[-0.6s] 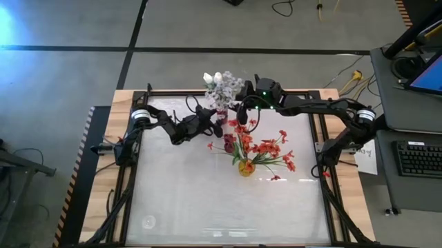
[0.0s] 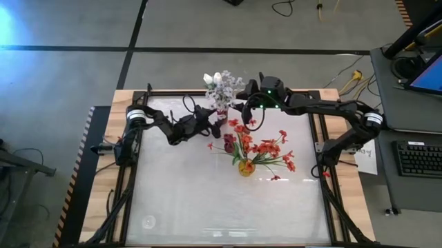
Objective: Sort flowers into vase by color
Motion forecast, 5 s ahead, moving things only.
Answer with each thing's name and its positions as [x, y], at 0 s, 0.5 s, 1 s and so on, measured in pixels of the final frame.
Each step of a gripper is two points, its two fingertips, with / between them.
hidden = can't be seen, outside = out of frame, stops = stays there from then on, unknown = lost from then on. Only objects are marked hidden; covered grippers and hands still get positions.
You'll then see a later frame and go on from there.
robot's left gripper: [219, 109]/[227, 117] [211, 107]/[219, 116] [206, 116]/[211, 126] [200, 123]/[202, 132] [183, 135]/[182, 138] [169, 141]/[169, 141] [173, 146]/[173, 146] [175, 142]/[175, 142] stops
robot's right gripper: [229, 105]/[231, 98] [231, 103]/[233, 96] [240, 100]/[243, 93] [252, 99]/[255, 91] [262, 114]/[263, 105] [269, 125]/[268, 116] [272, 133]/[271, 124] [278, 140]/[277, 131] [288, 141]/[287, 131] [286, 146]/[284, 136] [284, 146]/[282, 137]

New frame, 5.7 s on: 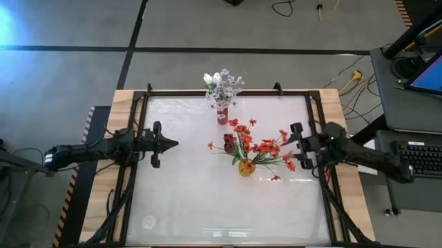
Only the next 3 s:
robot's right gripper: [281, 156]/[278, 147] [289, 172]/[283, 164] [293, 176]/[287, 169] stops

